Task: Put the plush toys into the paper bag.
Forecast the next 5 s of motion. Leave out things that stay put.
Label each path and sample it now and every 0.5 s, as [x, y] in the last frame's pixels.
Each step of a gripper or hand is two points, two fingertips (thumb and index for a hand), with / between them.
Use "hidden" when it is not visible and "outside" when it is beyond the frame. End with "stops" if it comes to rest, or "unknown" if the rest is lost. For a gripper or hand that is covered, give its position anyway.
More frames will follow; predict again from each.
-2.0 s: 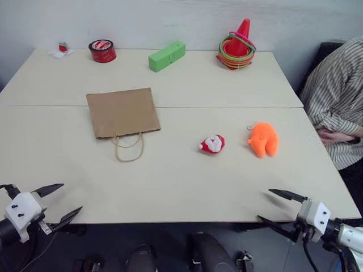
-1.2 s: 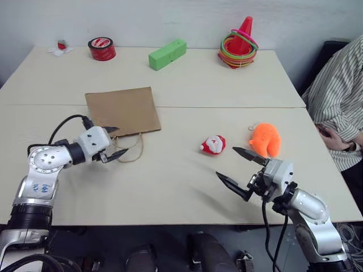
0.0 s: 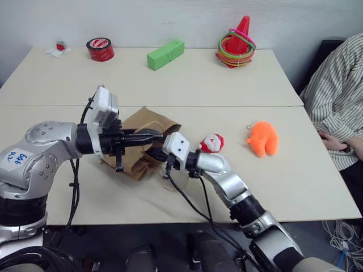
brown paper bag: [141, 143] [136, 151] [140, 151] [144, 150] [143, 149] [144, 148] [139, 148] [138, 148] [136, 148] [135, 145] [129, 146]
orange plush toy: [263, 138] [261, 138] [265, 140] [270, 142] [265, 138] [256, 135] [207, 134] [158, 151] [144, 154] [146, 154] [141, 154]
left gripper: [162, 134]/[163, 137] [143, 103]/[144, 105] [140, 105]/[141, 107] [154, 111]/[154, 114] [161, 114]/[162, 116] [159, 114]/[160, 116] [156, 116]/[157, 118] [159, 123]/[161, 126] [160, 125]/[161, 128] [157, 124]/[158, 126] [150, 124]/[151, 126]
right gripper: [146, 149]/[145, 151] [147, 159]/[147, 162] [155, 164]/[154, 167] [263, 159]/[243, 174] [277, 135]/[255, 147] [254, 126]/[245, 132] [204, 127]/[198, 136] [152, 146]/[149, 154] [140, 150]/[136, 162] [185, 135]/[179, 163] [261, 152]/[244, 172]
human hand: [319, 132]/[320, 139] [317, 132]/[319, 139] [322, 134]/[323, 142] [327, 137]/[328, 144] [322, 132]/[323, 139] [324, 132]/[325, 140] [321, 129]/[322, 136] [323, 129]/[325, 136] [318, 127]/[320, 134] [323, 129]/[324, 136] [315, 126]/[318, 134]

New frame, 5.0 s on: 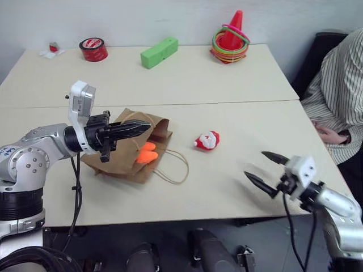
brown paper bag: [129, 146] [130, 147] [127, 148] [125, 145] [130, 141] [133, 142] [140, 142] [169, 135] [175, 134] [165, 132] [167, 132]
orange plush toy: [141, 154] [142, 153] [141, 155] [145, 151] [146, 149] [144, 153] [149, 152] [172, 143] [178, 136] [172, 136] [171, 136]
Santa plush toy: [208, 141] [211, 141] [188, 143] hidden [152, 135] [149, 136] [156, 136] [179, 131] hidden hidden hidden
left gripper: [150, 124]/[151, 126] [146, 119]/[147, 121] [143, 119]/[144, 122] [153, 121]/[154, 124] [152, 117]/[153, 120] [150, 115]/[150, 118] [151, 113]/[151, 115] [146, 103]/[147, 108] [138, 108]/[143, 123] [120, 121]/[127, 144] [133, 113]/[138, 123]
right gripper: [261, 152]/[244, 172] [222, 140]/[214, 152] [183, 138]/[178, 149] [139, 128]/[137, 135] [142, 125]/[140, 139] [177, 137]/[170, 149] [184, 148]/[182, 154] [207, 115]/[207, 117] [223, 115]/[224, 119] [245, 134]/[248, 143] [228, 136]/[226, 147]
human hand: [315, 126]/[318, 134] [321, 128]/[323, 136] [318, 127]/[320, 135] [317, 127]/[320, 135] [314, 126]/[316, 134] [331, 158]/[336, 169] [332, 158]/[336, 169] outside outside outside [342, 162]/[347, 173]

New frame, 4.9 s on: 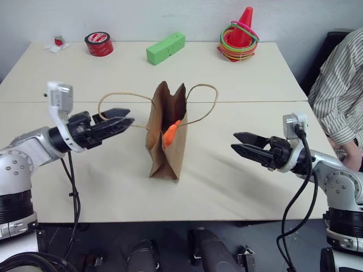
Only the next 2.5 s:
brown paper bag: [167, 132] [168, 131] [169, 130] [171, 127] [180, 151] [179, 158]
orange plush toy: [171, 137] [170, 136] [168, 136] hidden hidden [175, 152]
left gripper: [130, 110]/[134, 120] [142, 123]/[154, 137] [154, 135]/[173, 154] [160, 139]/[170, 145] [155, 153]/[159, 156] [139, 150]/[143, 166]
right gripper: [233, 134]/[231, 146] [206, 144]/[205, 151] [179, 153]/[179, 157] [169, 162]/[169, 164] [239, 175]/[238, 177] [261, 173]/[257, 185]
human hand: [343, 162]/[347, 172] [342, 163]/[346, 175] [341, 164]/[346, 177] [343, 165]/[348, 179] stops

